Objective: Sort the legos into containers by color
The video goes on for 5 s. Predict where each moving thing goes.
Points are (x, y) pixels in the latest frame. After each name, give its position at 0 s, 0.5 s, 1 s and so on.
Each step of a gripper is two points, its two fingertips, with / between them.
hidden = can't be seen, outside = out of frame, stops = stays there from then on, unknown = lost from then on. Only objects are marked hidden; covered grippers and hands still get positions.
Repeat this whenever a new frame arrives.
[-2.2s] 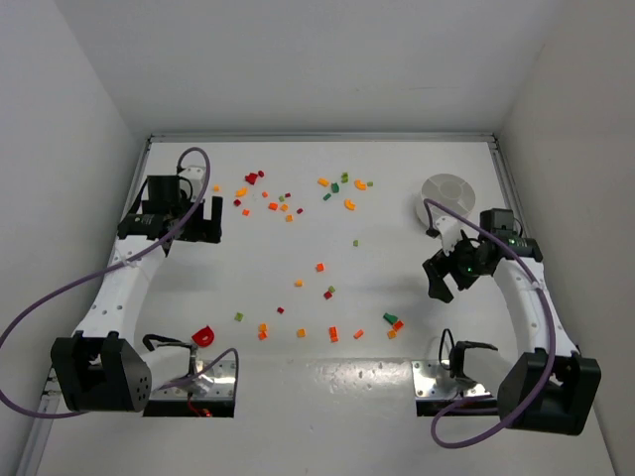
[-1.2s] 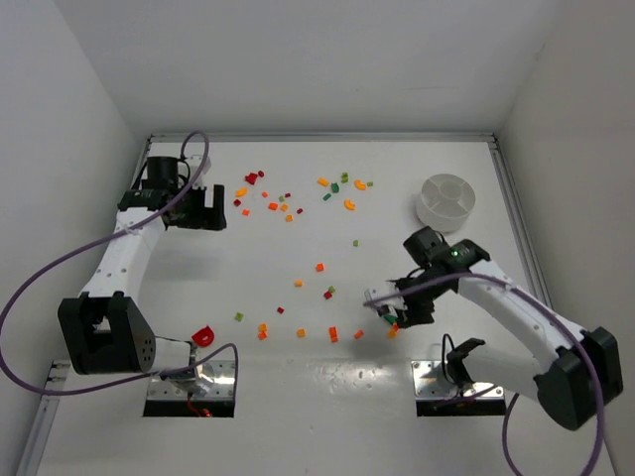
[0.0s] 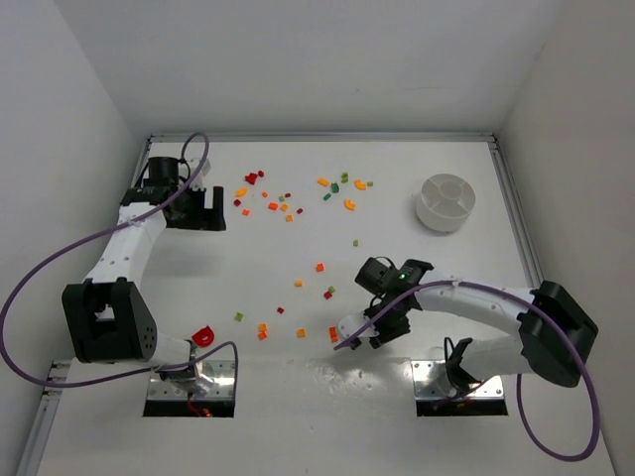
robot's right gripper: (388, 340)/(381, 330) (391, 345)/(383, 332) (394, 346)/(386, 331) (390, 338)/(388, 334) (359, 287)/(359, 283) (414, 240)/(417, 237) (444, 212)/(448, 211) (451, 205)/(455, 204) (446, 206)/(459, 205) (426, 209)/(435, 204) (357, 294)/(358, 273)

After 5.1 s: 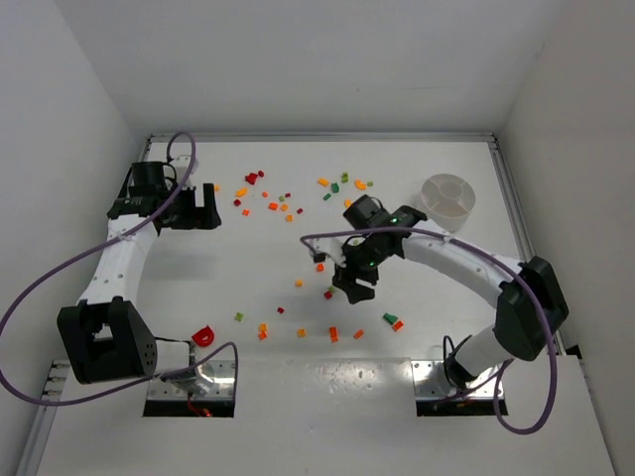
robot's right gripper: (351, 301)/(350, 278) (319, 335)/(313, 319) (307, 342)/(302, 327) (304, 343)/(298, 328) (302, 337)/(300, 332) (337, 264)/(338, 259) (427, 221)/(431, 219) (452, 211)/(456, 210) (455, 212)/(459, 211) (451, 205)/(466, 203) (397, 223)/(405, 216)

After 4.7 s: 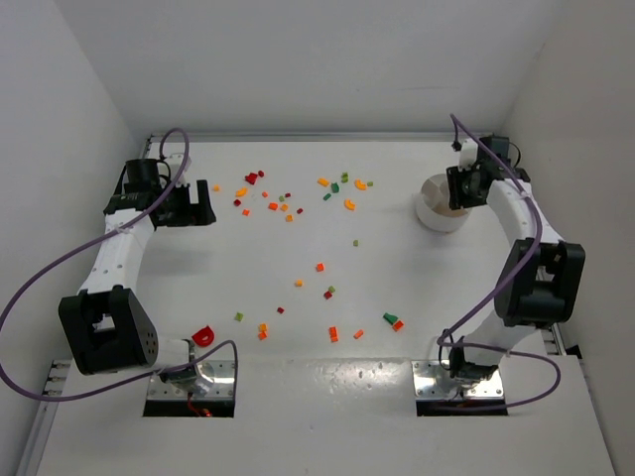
robot's right gripper: (451, 205)/(465, 203) (361, 254)/(366, 244) (313, 284)/(314, 272) (298, 288)/(299, 276) (298, 286)/(298, 283) (353, 235)/(355, 233) (451, 210)/(454, 209) (454, 214)/(457, 213) (452, 209)/(463, 207) (384, 233)/(389, 226) (301, 313)/(300, 306)

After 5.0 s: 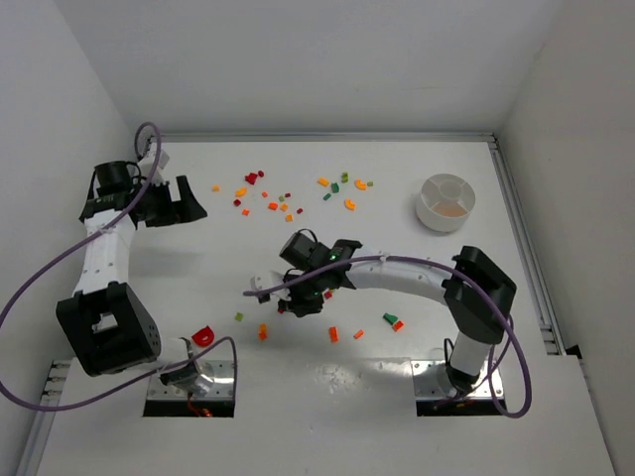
robot's left gripper: (178, 217)/(206, 213) (171, 216)/(196, 209) (170, 217)/(195, 209) (167, 217)/(193, 210) (165, 218)/(190, 211) (176, 219)/(203, 215) (193, 211)/(221, 212) (190, 211)/(219, 211) (189, 210)/(217, 210) (184, 192)/(209, 192) (187, 190)/(191, 190)
robot's right gripper: (298, 314)/(297, 307) (280, 331)/(278, 324) (271, 331)/(268, 322) (264, 331)/(261, 321) (262, 327)/(261, 323) (345, 221)/(347, 217) (431, 195)/(434, 193) (452, 207)/(455, 206) (448, 212)/(455, 210) (446, 211)/(459, 208) (442, 199)/(455, 195)

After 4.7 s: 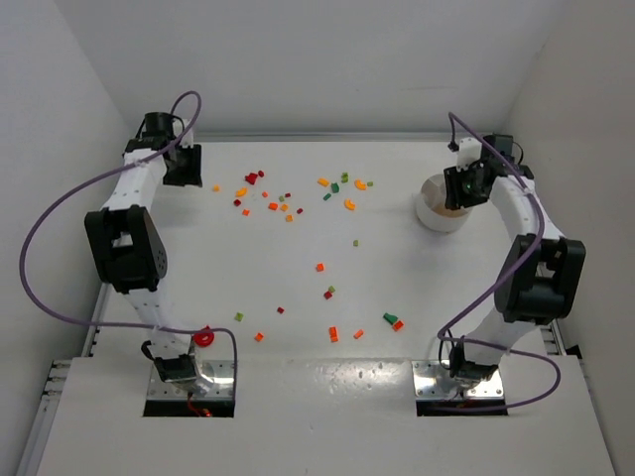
small light orange brick: (216, 188) hidden hidden (242, 195) stops
small red-orange brick: (245, 212) (245, 212) (246, 218) hidden (248, 225) stops
robot's left gripper: (185, 185)/(201, 185) (189, 195)/(194, 196) (227, 189)/(232, 194) (284, 234)/(288, 240) (267, 195)/(284, 205) (185, 174)/(210, 172) (174, 176)/(198, 172) (169, 178)/(193, 172) stops
robot's right gripper: (447, 206)/(459, 203) (440, 201)/(452, 198) (436, 205)/(448, 201) (433, 206)/(444, 203) (390, 219)/(399, 213) (312, 240)/(317, 234) (289, 232)/(296, 227) (283, 226)/(293, 220) (282, 221)/(294, 215) (283, 215)/(295, 210) (292, 215)/(295, 214)

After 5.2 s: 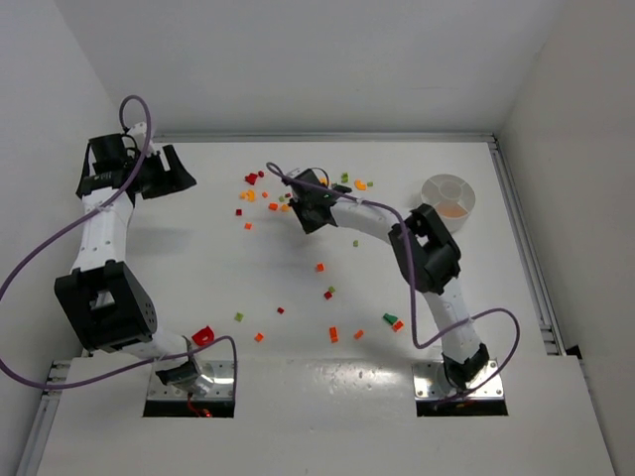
curved orange piece: (360, 184) (360, 184) (360, 184) (360, 184) (360, 184) (360, 184) (360, 184) (360, 184) (360, 184) (369, 185) (384, 186)
robot's left gripper: (173, 186)/(196, 180) (232, 192)/(254, 195) (244, 194)/(267, 199) (243, 193)/(266, 199) (237, 192)/(260, 197) (237, 194)/(259, 199) (229, 194)/(251, 197) (224, 194)/(246, 195) stops
robot's right gripper: (307, 226)/(311, 224) (391, 177)/(395, 175) (449, 192)/(453, 192) (452, 204)/(457, 204) (445, 209)/(459, 208) (395, 157)/(402, 155) (358, 181)/(371, 173) (341, 192)/(353, 183) (349, 185)/(362, 178) (353, 188)/(362, 183) (361, 195)/(364, 193)

